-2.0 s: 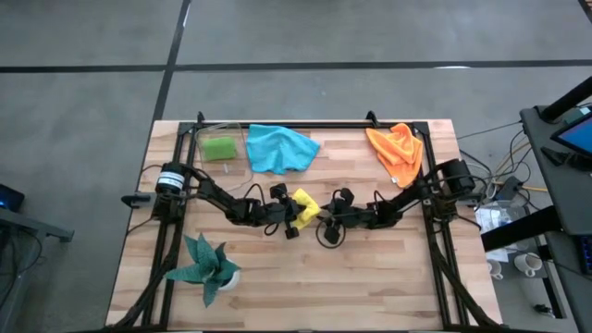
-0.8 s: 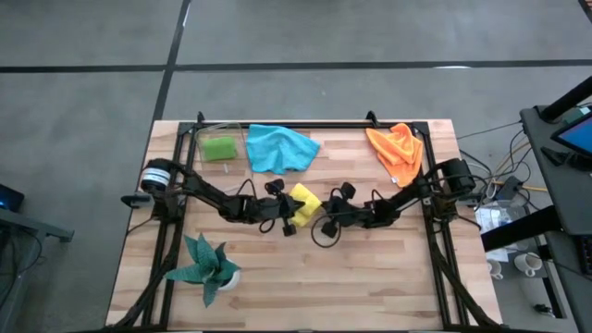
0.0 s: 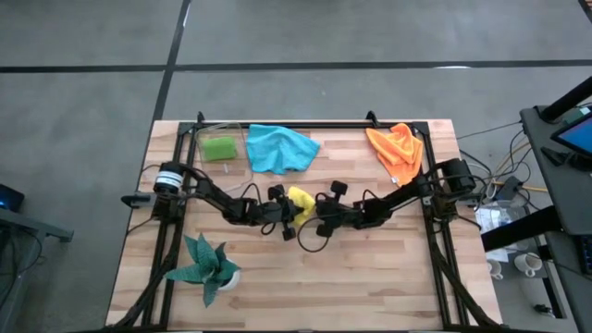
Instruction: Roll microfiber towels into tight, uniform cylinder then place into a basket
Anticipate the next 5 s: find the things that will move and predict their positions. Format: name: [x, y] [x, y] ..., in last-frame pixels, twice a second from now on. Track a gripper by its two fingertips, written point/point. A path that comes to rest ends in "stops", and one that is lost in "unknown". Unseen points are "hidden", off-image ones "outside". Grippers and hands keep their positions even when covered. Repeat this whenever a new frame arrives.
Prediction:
robot's left gripper: [303, 211]/[303, 211] [306, 211]/[306, 211] [304, 207]/[304, 207] [300, 205]/[300, 205] [298, 202]/[298, 202] [306, 206]/[306, 206] [308, 208]/[308, 208] [302, 207]/[302, 207] [294, 202]/[294, 202] [294, 206]/[294, 206] [289, 194]/[289, 194]
robot's right gripper: [315, 202]/[315, 202] [310, 210]/[310, 210] [310, 217]/[310, 217] [308, 217]/[308, 217] [308, 217]/[308, 217] [306, 216]/[306, 216] stops

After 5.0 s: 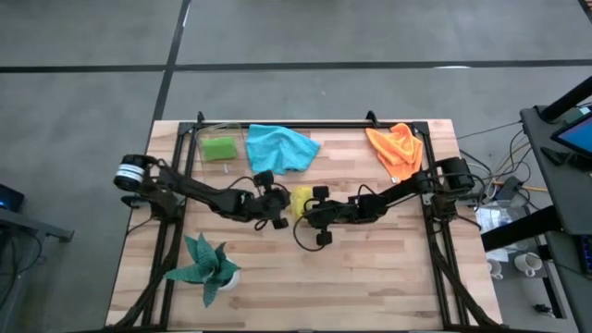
robot's left gripper: [289, 194]/[289, 194] [310, 197]/[310, 197] [304, 199]/[304, 199] [296, 199]/[296, 199] [295, 198]/[295, 198] [297, 200]/[297, 200] [297, 198]/[297, 198] [295, 187]/[295, 187] [299, 209]/[299, 209] stops
robot's right gripper: [303, 215]/[303, 215] [303, 216]/[303, 216] [303, 215]/[303, 215] [303, 215]/[303, 215] [314, 215]/[314, 206] [297, 206]/[297, 204] [295, 215]/[295, 215] [296, 216]/[296, 216] [296, 216]/[296, 216] [297, 214]/[297, 214] [307, 205]/[307, 205]

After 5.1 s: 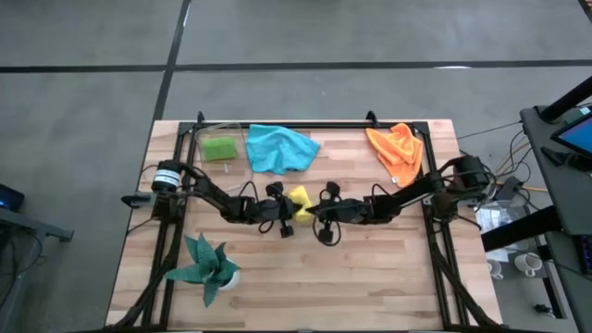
yellow microfiber towel: [299, 204] [298, 204] [298, 205] [298, 205] [299, 205] [304, 206] [310, 207] [311, 211] [314, 223] [314, 233] [312, 235]
robot's left gripper: [300, 206]/[300, 206] [303, 209]/[303, 209] [302, 207]/[302, 207] [303, 207]/[303, 207] [299, 191]/[299, 191] [297, 196]/[297, 196] [293, 203]/[293, 203] [303, 198]/[303, 198] [311, 204]/[311, 204] [306, 210]/[306, 210] [306, 210]/[306, 210]
robot's right gripper: [306, 211]/[306, 210] [296, 211]/[296, 211] [296, 214]/[296, 214] [300, 218]/[300, 218] [302, 220]/[302, 220] [308, 223]/[308, 223] [318, 221]/[318, 221] [318, 224]/[318, 224] [323, 239]/[323, 239] [324, 246]/[324, 246] [322, 247]/[322, 247]

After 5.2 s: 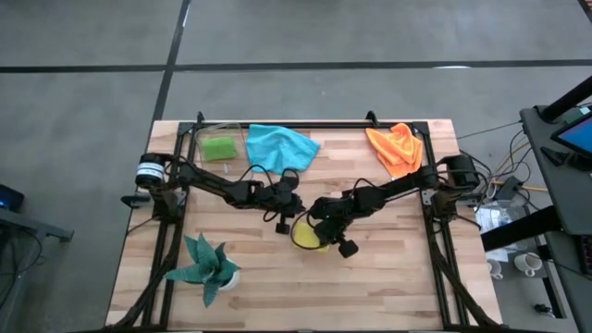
yellow microfiber towel: [312, 236] [312, 235] [312, 235] [312, 236] [313, 235] [315, 236] [317, 237] [317, 235] [312, 225] [306, 221] [306, 219]
robot's left gripper: [305, 210]/[305, 210] [302, 208]/[302, 208] [296, 198]/[296, 198] [280, 190]/[280, 190] [278, 190]/[278, 190] [278, 190]/[278, 190] [278, 190]/[278, 190] [278, 190]/[278, 190] [278, 191]/[278, 191] [284, 198]/[284, 198] [288, 200]/[288, 200]
robot's right gripper: [321, 247]/[321, 247] [321, 244]/[321, 244] [316, 227]/[316, 227] [312, 234]/[312, 234] [313, 241]/[313, 241] [312, 238]/[312, 238] [317, 240]/[317, 240] [322, 238]/[322, 238] [319, 223]/[319, 223] [311, 221]/[311, 221] [317, 229]/[317, 229]

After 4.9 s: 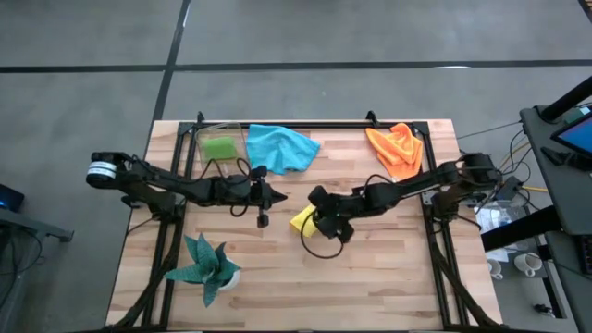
robot's left gripper: [287, 198]/[287, 198] [295, 206]/[295, 206] [296, 209]/[296, 209] [295, 226]/[295, 226] [294, 232]/[294, 232] [286, 216]/[286, 216] [292, 208]/[292, 208] [297, 203]/[302, 213] [300, 214]/[308, 221] [305, 216]/[312, 222] [311, 212]/[311, 213]
robot's right gripper: [313, 220]/[313, 220] [331, 246]/[331, 245] [327, 227]/[327, 227] [325, 213]/[325, 213] [323, 208]/[323, 208] [343, 208]/[343, 208] [333, 200]/[333, 200] [331, 198]/[331, 198] [333, 193]/[333, 193] stops

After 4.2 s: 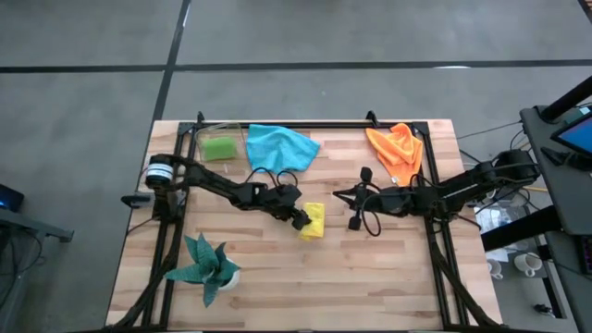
yellow microfiber towel: [311, 220] [305, 219] [299, 218] [290, 214] [257, 206] [229, 198] [220, 186] [214, 169] [219, 154] [221, 161] [220, 164]
robot's left gripper: [302, 216]/[311, 222] [307, 213]/[311, 216] [307, 215]/[307, 215] [286, 210]/[286, 210] [258, 204]/[258, 205] [237, 194]/[237, 195] [227, 180]/[226, 181] [223, 166]/[223, 167] [228, 146]/[227, 146] [221, 151]/[221, 151] [222, 154]/[221, 155]

